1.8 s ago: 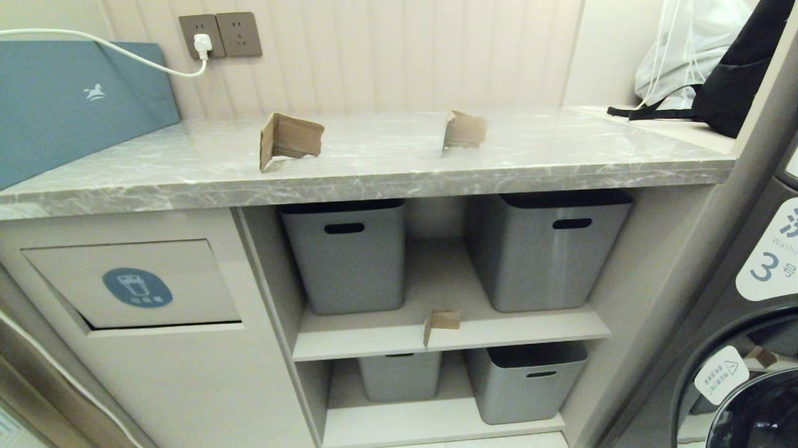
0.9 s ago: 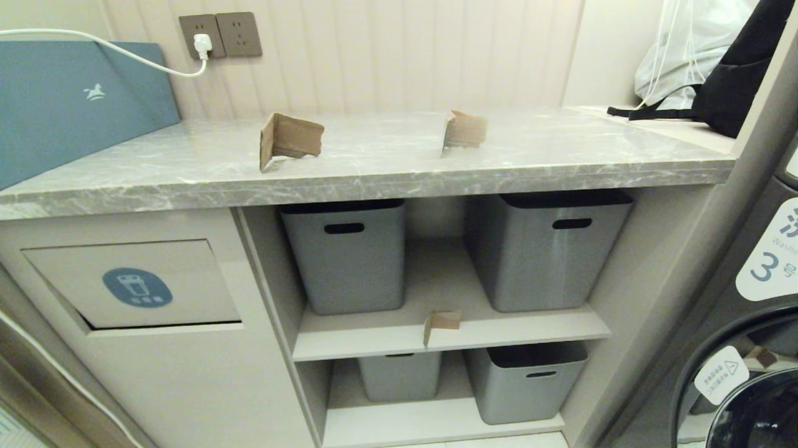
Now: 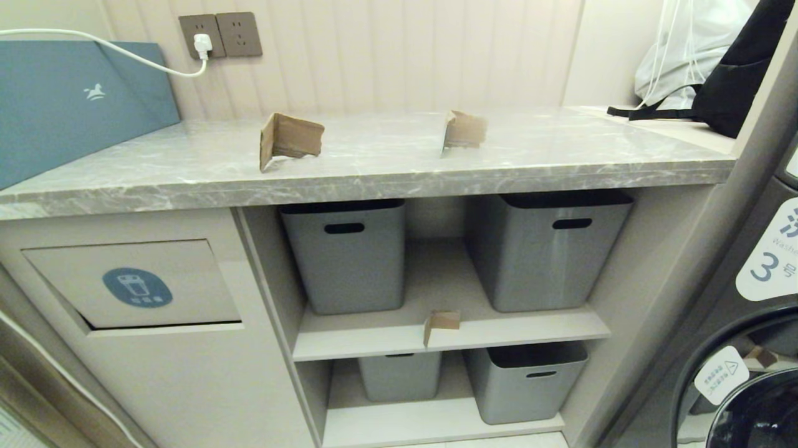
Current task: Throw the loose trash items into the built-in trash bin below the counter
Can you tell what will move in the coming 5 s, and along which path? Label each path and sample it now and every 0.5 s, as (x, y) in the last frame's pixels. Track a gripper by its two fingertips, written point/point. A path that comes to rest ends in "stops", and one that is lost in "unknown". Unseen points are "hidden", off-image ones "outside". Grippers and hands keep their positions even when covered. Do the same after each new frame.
larger folded cardboard scrap: (289, 138) (289, 138) (289, 138) (289, 138) (289, 138) (289, 138) (289, 138) (289, 138) (276, 136) (242, 102) (96, 152)
robot's left gripper: (23, 306)/(26, 307) (50, 112)/(53, 113) (130, 90)/(150, 97) (144, 89)/(203, 112) (172, 105)/(237, 143) (198, 111)/(258, 157) (221, 120)/(277, 163) (238, 118)/(291, 158) (260, 130)/(281, 145) (249, 109)/(251, 111) (111, 142)/(114, 144)

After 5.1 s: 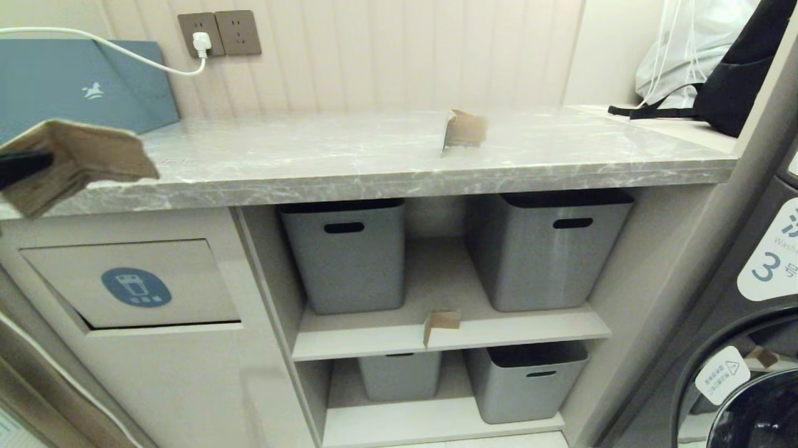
larger folded cardboard scrap: (72, 162) (42, 345) (59, 349) (79, 341) (97, 332) (118, 323) (135, 311) (155, 301) (174, 294) (191, 287) hidden
trash bin flap with blue label: (132, 284) (132, 284) (132, 284) (132, 284) (132, 284) (132, 284) (132, 283) (133, 281) (137, 271) (141, 262) (141, 263)
robot's left gripper: (80, 162)/(84, 163) (9, 356)/(13, 357) (45, 356)/(49, 356) (64, 356)/(67, 356) (78, 337)/(81, 337) (105, 332)/(108, 332) (122, 317)/(124, 317) (143, 306)/(145, 306) (167, 292)/(169, 292) (179, 289)/(181, 289) (189, 285)/(191, 285)

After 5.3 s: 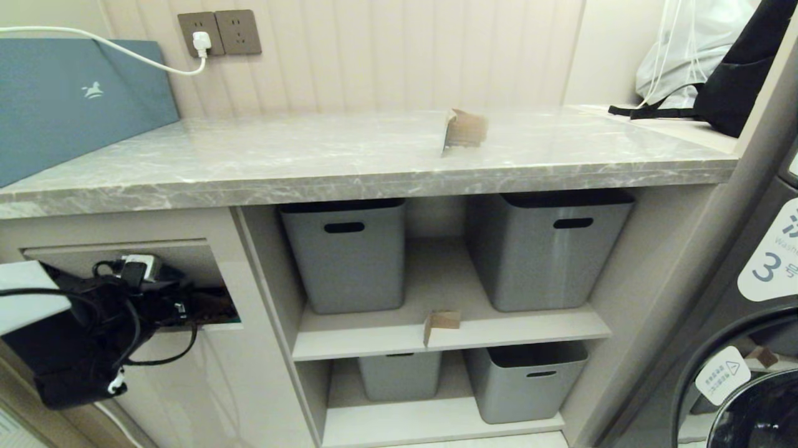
trash bin flap with blue label: (141, 268) (140, 272) (140, 276) (130, 284) stops
robot's left gripper: (184, 285)/(196, 286) (171, 282)/(206, 285) (155, 294)/(202, 295) (148, 299)/(182, 300) (139, 306)/(142, 306) (197, 333)/(199, 334) (264, 304)/(265, 306) (297, 185)/(299, 187) (337, 107)/(340, 108) (425, 127)/(427, 128) (440, 137)/(460, 144)

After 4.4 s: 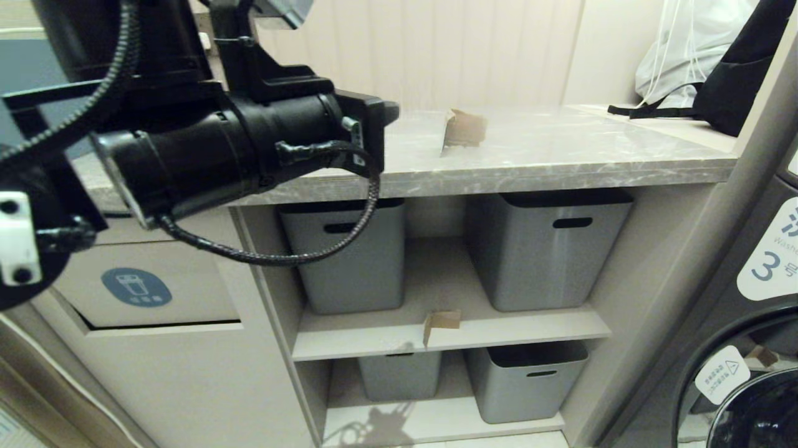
smaller folded cardboard scrap: (464, 129) (464, 129) (464, 129) (464, 129) (464, 129) (463, 129) (461, 121) (456, 104) (318, 146) (141, 251) (123, 307)
robot's left gripper: (409, 122)/(412, 123) (444, 139)/(453, 142) (427, 125)/(475, 141) (411, 126)/(468, 145) (413, 128)/(472, 148) (420, 135)/(464, 150) (444, 143)/(445, 143) (441, 117)/(443, 117) (329, 144)/(331, 145) (102, 258)/(105, 259) (93, 337)/(96, 337)

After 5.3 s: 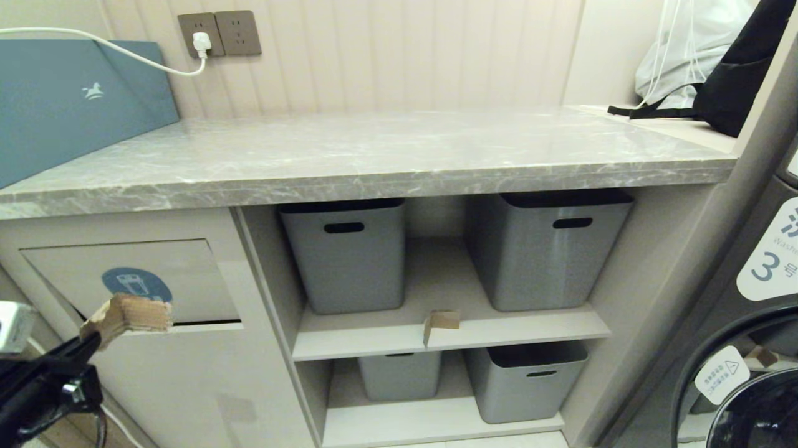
smaller folded cardboard scrap: (127, 319) (133, 302) (158, 295) (174, 288) (188, 277) hidden hidden hidden hidden hidden hidden
trash bin flap with blue label: (132, 284) (133, 282) (139, 274) (141, 263) (141, 256) (141, 267) (139, 269) (126, 288) (129, 285) stops
robot's left gripper: (102, 338)/(105, 338) (115, 317)/(118, 317) (145, 304)/(147, 304) (161, 296)/(163, 296) (177, 287)/(179, 287) (170, 285)/(192, 287) (155, 280)/(197, 284) (129, 295)/(185, 299) (140, 294)/(146, 295) (164, 315)/(167, 316) (201, 327)/(203, 328)

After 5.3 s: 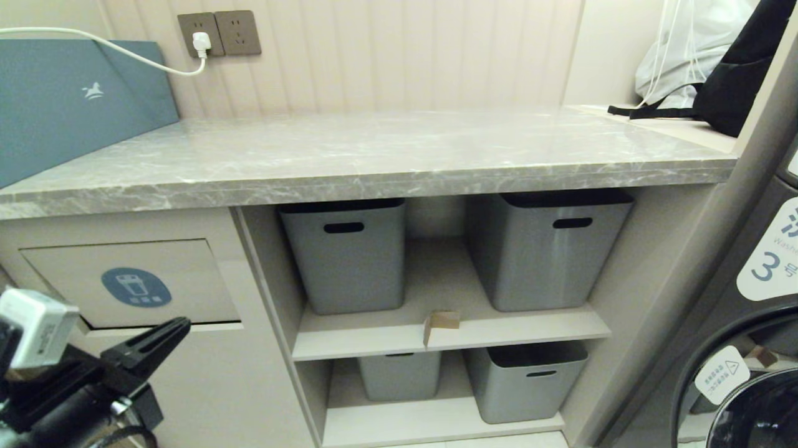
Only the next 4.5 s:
trash bin flap with blue label: (132, 284) (132, 284) (132, 284) (132, 284) (132, 284) (132, 284) (129, 286) (107, 300) (18, 368) (0, 396)
robot's left gripper: (192, 323)/(194, 324) (93, 370)/(97, 370) outside outside stops

